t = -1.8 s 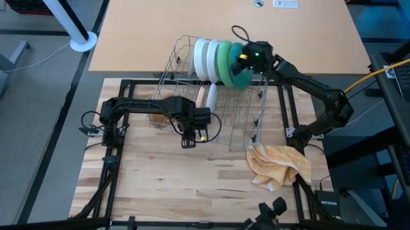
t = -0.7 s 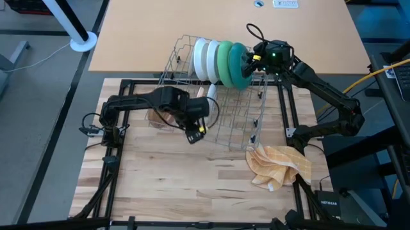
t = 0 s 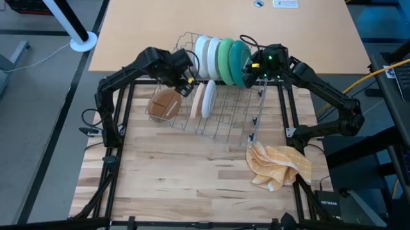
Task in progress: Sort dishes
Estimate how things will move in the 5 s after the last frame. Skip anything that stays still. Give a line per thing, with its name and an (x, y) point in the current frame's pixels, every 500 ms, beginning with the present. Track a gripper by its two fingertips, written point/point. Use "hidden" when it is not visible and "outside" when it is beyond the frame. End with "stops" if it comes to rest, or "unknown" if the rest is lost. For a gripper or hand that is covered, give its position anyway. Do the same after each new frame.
robot's left gripper: (177, 84)/(183, 88) (174, 80)/(180, 83) (170, 88)/(175, 92) (168, 90)/(173, 94) (168, 90)/(172, 93) (168, 89)/(172, 92) (168, 90)/(172, 93) (167, 98)/(171, 101) (172, 103)/(173, 103) (175, 103)/(177, 103) (177, 102)/(178, 103)

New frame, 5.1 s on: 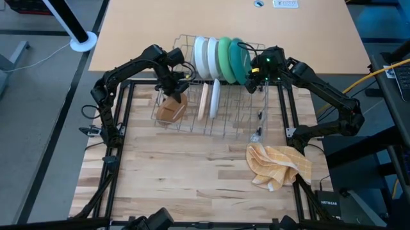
brown plate: (172, 108) (173, 107) (173, 107) (173, 107) (173, 108) (173, 108) (172, 108) (173, 107) (177, 105) (179, 101) (179, 99)
robot's left gripper: (178, 102)/(179, 102) (178, 102)/(179, 102) (178, 102)/(179, 102) (178, 102)/(180, 102) (178, 102)/(180, 102) (179, 103)/(180, 103) (180, 103)/(181, 103) (184, 98)/(185, 97) (188, 92)/(190, 92) (190, 89)/(191, 89) (190, 86)/(191, 85)
robot's right gripper: (245, 76)/(249, 73) (245, 79)/(249, 75) (244, 103)/(246, 98) (239, 114)/(241, 109) (238, 117)/(240, 113) (236, 119)/(237, 117) (235, 121)/(236, 120) (234, 124)/(235, 123) stops

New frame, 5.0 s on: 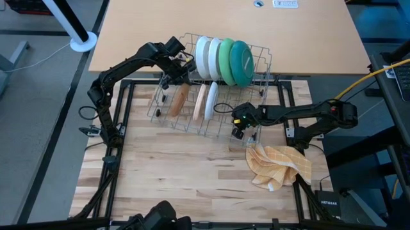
robot's left gripper: (190, 86)/(191, 85) (190, 80)/(191, 80) (190, 78)/(191, 77) (186, 79)/(187, 78) (185, 77)/(187, 76) (184, 78)/(189, 75) (181, 86)/(186, 85) (184, 83)/(189, 81) (180, 76)/(186, 74) (166, 62)/(171, 62) (137, 71)/(140, 76)
robot's right gripper: (233, 124)/(233, 123) (233, 124)/(233, 123) (233, 124)/(233, 123) (233, 124)/(233, 123) (233, 125)/(233, 123) (233, 125)/(233, 123) (231, 122)/(232, 121) (231, 123)/(232, 121) (233, 121)/(234, 119) (236, 106)/(237, 104) (281, 89)/(282, 87)

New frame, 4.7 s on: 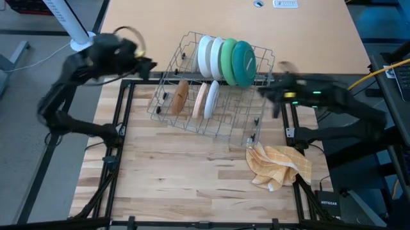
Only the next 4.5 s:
robot's left gripper: (154, 60)/(158, 63) (143, 82)/(146, 86) (167, 108)/(168, 112) (153, 110)/(152, 114) (152, 113)/(152, 117) (157, 118)/(157, 121) (158, 122)/(158, 127) stops
robot's right gripper: (252, 93)/(252, 91) (278, 98)/(279, 96) (259, 115)/(259, 114) (269, 111)/(269, 110) (264, 120)/(265, 120) (262, 131)/(262, 130) (264, 136)/(265, 135) stops

